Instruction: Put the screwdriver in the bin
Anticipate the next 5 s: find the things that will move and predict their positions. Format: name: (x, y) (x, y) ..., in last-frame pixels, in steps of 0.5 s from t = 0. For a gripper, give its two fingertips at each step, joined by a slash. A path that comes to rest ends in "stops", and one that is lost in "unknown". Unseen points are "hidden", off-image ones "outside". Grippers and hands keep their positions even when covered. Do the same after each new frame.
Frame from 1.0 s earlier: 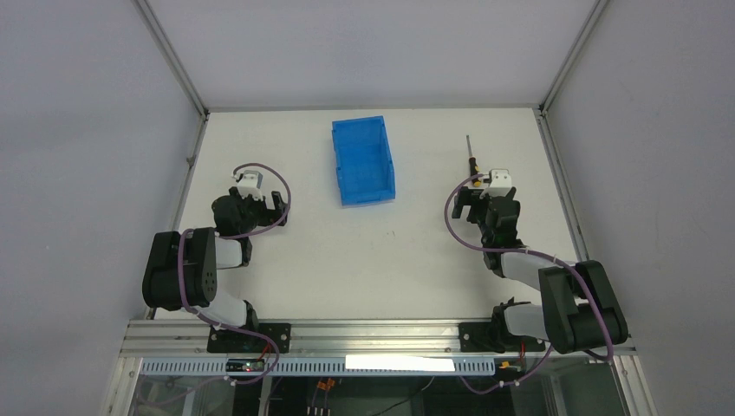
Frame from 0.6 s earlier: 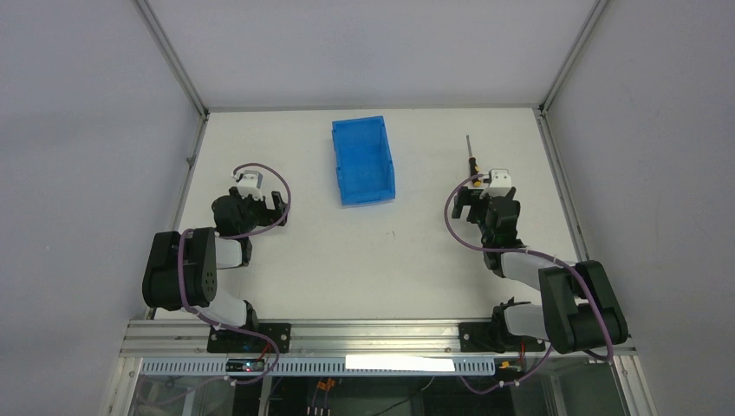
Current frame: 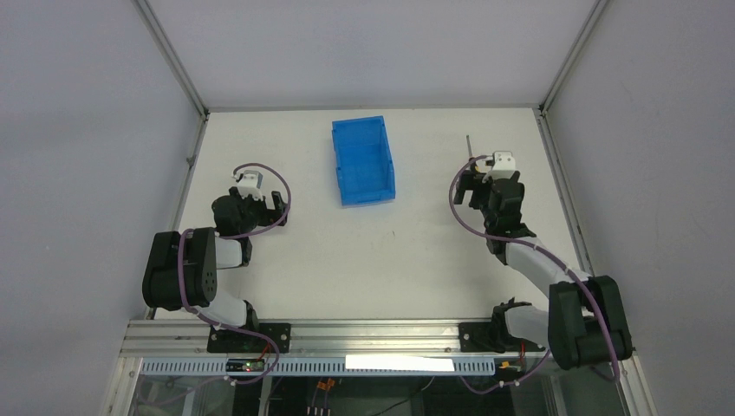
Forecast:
black and yellow screwdriver: (473, 163) (473, 163) (473, 163) (473, 163) (473, 163) (473, 163) (473, 163) (477, 157) (500, 113) hidden hidden
right gripper: (457, 203)/(491, 207) (474, 147)/(518, 151) (486, 118)/(536, 122) (484, 114)/(533, 118) (473, 134)/(513, 136) (461, 169)/(493, 171) (464, 179)/(485, 179) (472, 174)/(484, 174) (489, 137)/(505, 138) (479, 122)/(496, 124) (422, 125)/(441, 125)

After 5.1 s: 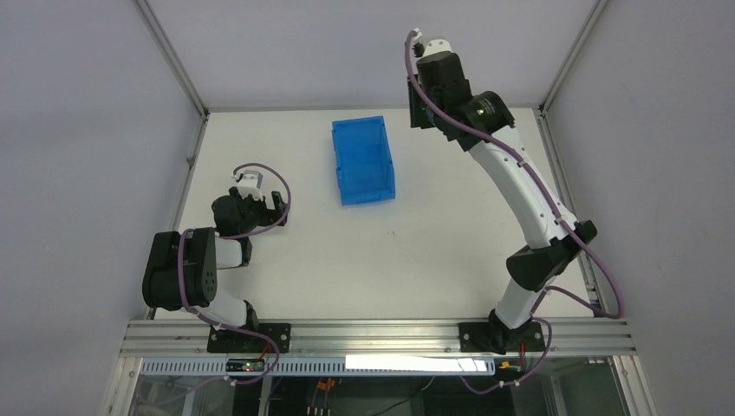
right gripper: (413, 126)/(432, 126) (368, 140)/(385, 138) (357, 170)/(371, 166) (361, 186)/(372, 182) (362, 190)/(376, 184) (356, 187)/(383, 179) (347, 158)/(385, 153) (346, 130)/(392, 126) (384, 114)/(431, 111) (442, 103)/(490, 105) (489, 105)/(536, 109)

